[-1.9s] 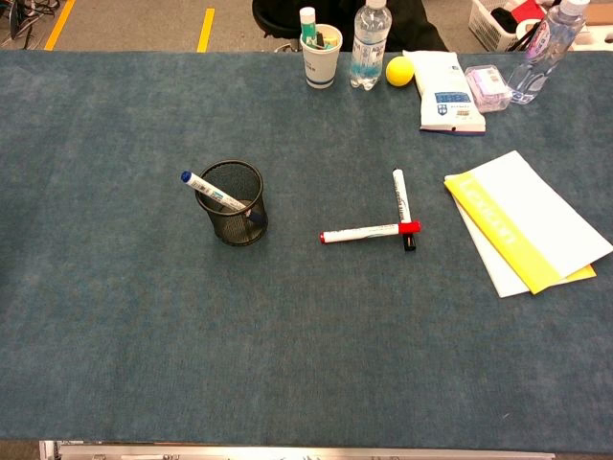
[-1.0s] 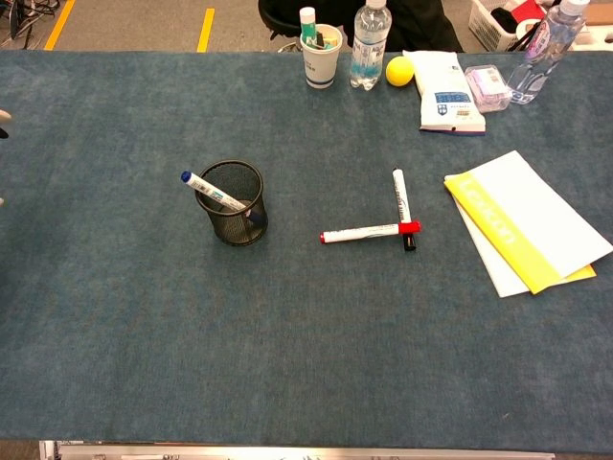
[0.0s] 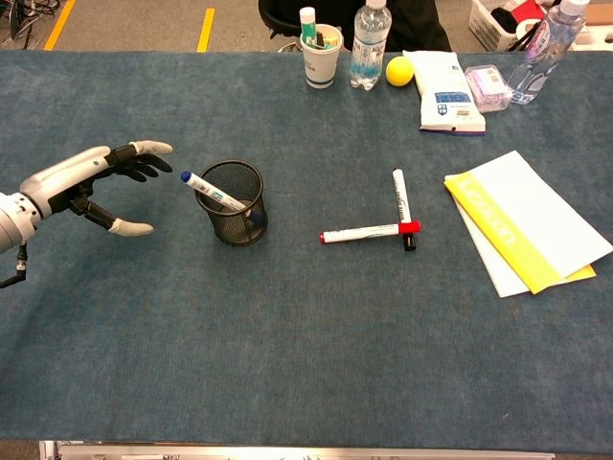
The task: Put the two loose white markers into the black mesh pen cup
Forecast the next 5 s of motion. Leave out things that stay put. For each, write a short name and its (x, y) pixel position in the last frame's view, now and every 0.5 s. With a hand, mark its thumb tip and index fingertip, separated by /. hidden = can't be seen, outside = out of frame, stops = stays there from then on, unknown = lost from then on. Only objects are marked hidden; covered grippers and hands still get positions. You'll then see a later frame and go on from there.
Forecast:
black mesh pen cup: (233, 202) (233, 202) (233, 202) (233, 202) (233, 203) (235, 204) (229, 197) (221, 192) (210, 192) (204, 195) (203, 198)
white marker with blue cap: (223, 198) (223, 198) (223, 198) (223, 198) (224, 199) (225, 198) (218, 192) (207, 187) (195, 188) (189, 191) (189, 195)
left robot hand: (152, 229)/(172, 149) (185, 214)/(197, 154) (192, 232)/(211, 158) (216, 229)/(232, 157) (230, 228)/(241, 159) (236, 230)/(240, 160) (231, 225)/(234, 152) (223, 223)/(226, 147) (212, 226)/(219, 146) (207, 230)/(216, 149) (206, 233)/(216, 153)
right robot hand: outside outside outside outside outside outside outside (533, 176)/(517, 128) (418, 206)/(404, 180) (368, 222)/(356, 204) (351, 238)/(338, 221)

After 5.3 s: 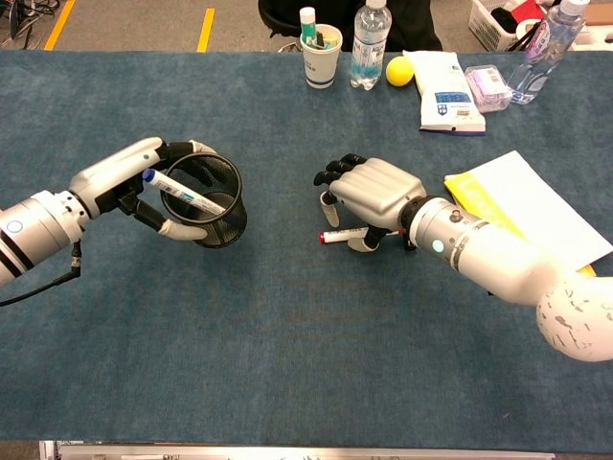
black mesh pen cup: (204, 199) (205, 202) (202, 202) (203, 202) (214, 200) (231, 201) (245, 192) (245, 186) (229, 181) (214, 183) (207, 188)
white marker with blue cap: (190, 196) (191, 199) (188, 200) (188, 200) (199, 196) (217, 195) (232, 186) (222, 176) (211, 165) (204, 165) (199, 171)
white marker with red cap: (371, 232) (371, 232) (368, 227) (359, 210) (328, 164) (263, 117) (227, 117) (232, 164) (227, 185) (216, 190) (211, 197)
left robot hand: (207, 234)/(217, 154) (207, 237)/(221, 157) (204, 238)/(219, 158) (205, 237)/(221, 158) (216, 233)/(228, 155) (232, 232)/(244, 155) (246, 223)/(255, 145) (246, 216)/(254, 137) (230, 211)/(240, 133) (216, 215)/(228, 137) (209, 222)/(224, 144)
right robot hand: (348, 242)/(336, 225) (342, 242)/(332, 229) (340, 242)/(332, 232) (336, 226)/(328, 217) (313, 165)/(302, 147) (251, 106)/(238, 87) (214, 107)/(200, 86) (207, 134)/(185, 88) (268, 132)/(243, 80) (363, 159)/(335, 121) (420, 207)/(391, 183)

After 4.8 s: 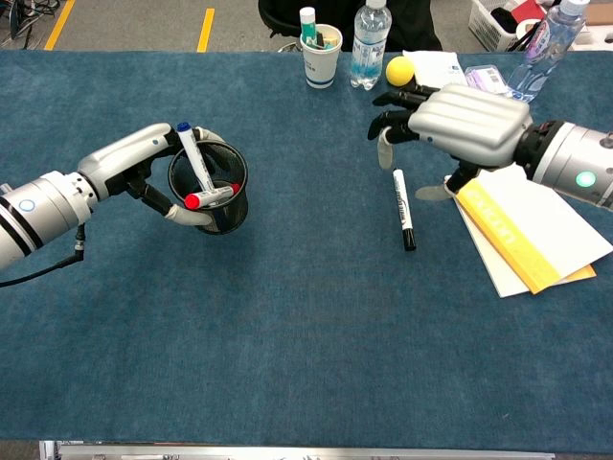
black mesh pen cup: (209, 187) (205, 189) (208, 193) (206, 192) (205, 192) (204, 192) (206, 190) (206, 185) (220, 188) (229, 189) (229, 186)
white marker with blue cap: (200, 171) (197, 172) (200, 176) (199, 176) (197, 175) (196, 175) (198, 173) (197, 168) (213, 170) (221, 170) (219, 168)
white marker with red cap: (213, 195) (208, 199) (212, 202) (209, 202) (208, 201) (207, 201) (208, 199) (208, 194) (222, 195) (232, 195) (247, 188)
white marker with black cap: (403, 209) (403, 209) (403, 209) (403, 209) (403, 209) (414, 210) (412, 204) (366, 155) (280, 111) (229, 115) (218, 177)
left robot hand: (211, 220)/(225, 143) (207, 223)/(222, 147) (210, 226)/(225, 149) (208, 226)/(224, 149) (207, 226)/(223, 149) (207, 226)/(226, 150) (208, 223)/(231, 150) (208, 218)/(228, 144) (221, 219)/(238, 144) (230, 219)/(245, 145) (230, 218)/(245, 142)
right robot hand: (416, 195)/(386, 167) (425, 226)/(399, 208) (419, 232)/(398, 216) (416, 229)/(400, 216) (413, 226)/(398, 216) (410, 225)/(404, 217) (406, 220)/(400, 211) (363, 167)/(358, 150) (277, 117)/(275, 101) (224, 120)/(223, 101) (211, 142)/(186, 64)

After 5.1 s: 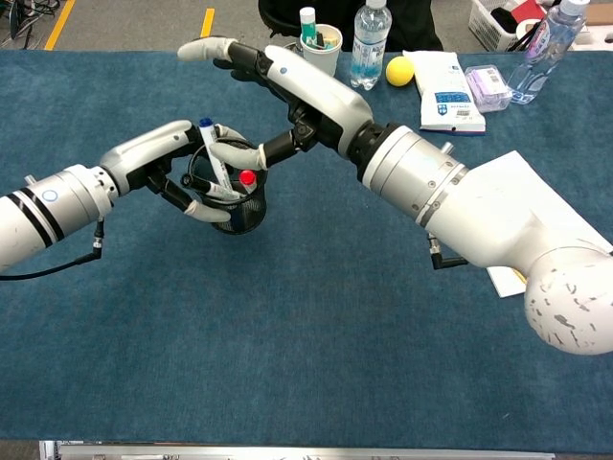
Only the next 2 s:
black mesh pen cup: (228, 185) (219, 186) (216, 192) stops
white marker with blue cap: (218, 168) (214, 170) (216, 179) (219, 184) (218, 184)
white marker with red cap: (250, 186) (234, 191) (230, 195) (227, 196) (225, 196)
white marker with black cap: (218, 192) (210, 192) (211, 200) (212, 204) (209, 200)
left robot hand: (230, 218)/(245, 141) (220, 217)/(234, 144) (217, 222)/(234, 151) (204, 216)/(225, 140) (169, 192)/(187, 101)
right robot hand: (211, 148)/(179, 55) (315, 90)/(325, 0) (413, 75)/(425, 0) (441, 85)/(443, 1) (483, 102)/(474, 4)

